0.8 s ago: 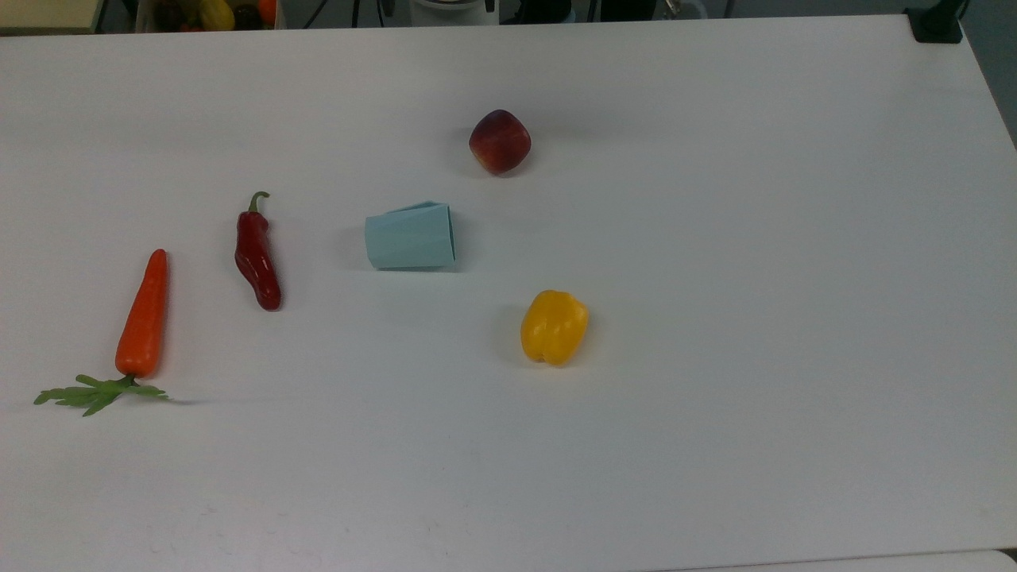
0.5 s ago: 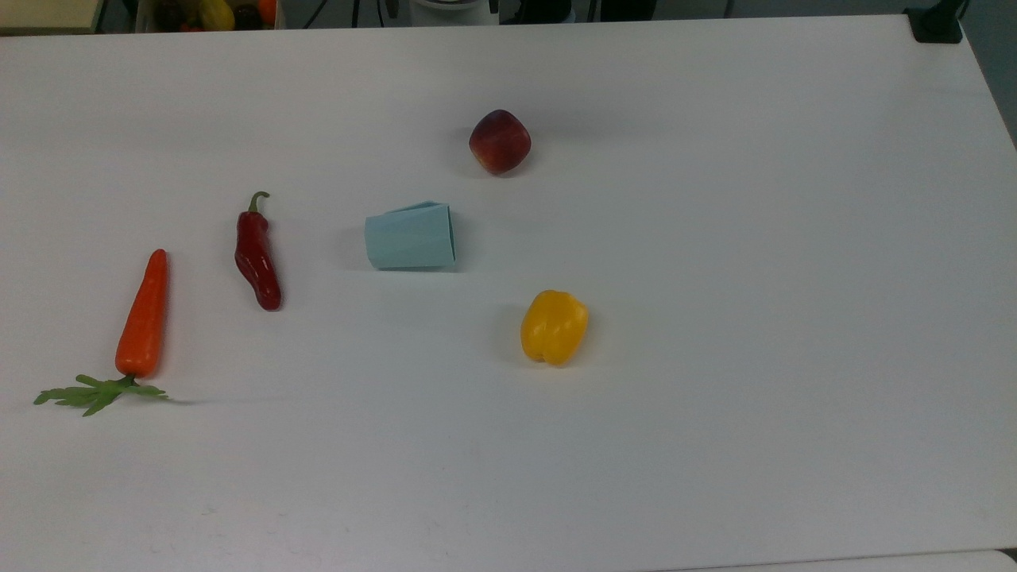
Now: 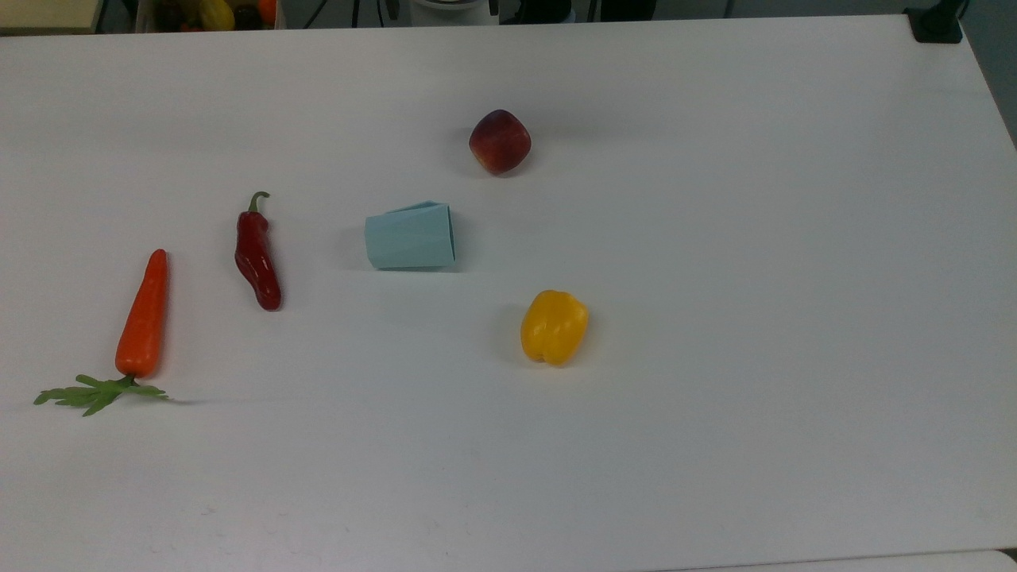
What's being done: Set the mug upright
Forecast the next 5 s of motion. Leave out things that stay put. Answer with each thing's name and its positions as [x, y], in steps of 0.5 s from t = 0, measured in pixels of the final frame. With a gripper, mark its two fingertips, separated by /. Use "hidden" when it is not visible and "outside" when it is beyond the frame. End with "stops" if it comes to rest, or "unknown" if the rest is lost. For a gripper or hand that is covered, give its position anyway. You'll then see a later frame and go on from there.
light blue faceted mug: [410, 237] [410, 237] [410, 237] [410, 237] [410, 237] [409, 237] [401, 237] [383, 236] [380, 230] [426, 212] [506, 195]
gripper: [398, 14]/[489, 10] [395, 19]/[486, 18] [420, 56]/[505, 70] [451, 130]/[520, 156] [426, 179]/[483, 210] [394, 208]/[450, 237] [389, 210]/[443, 238] [344, 207]/[393, 234] [350, 215]/[364, 222] [391, 200]/[395, 201] [476, 188]/[481, 189]

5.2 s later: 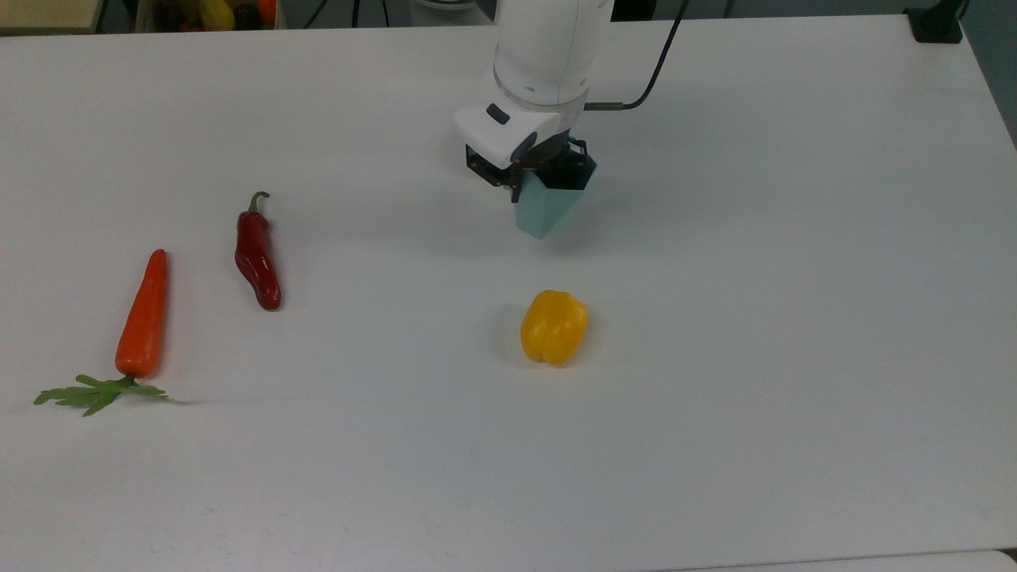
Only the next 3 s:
light blue faceted mug: [551, 192] [581, 217] [579, 227] stops
gripper: [518, 196]/[524, 196] [549, 231]/[554, 230] [543, 238]/[560, 233] [524, 227]/[593, 207] [495, 51]/[583, 45] outside [377, 2]/outside

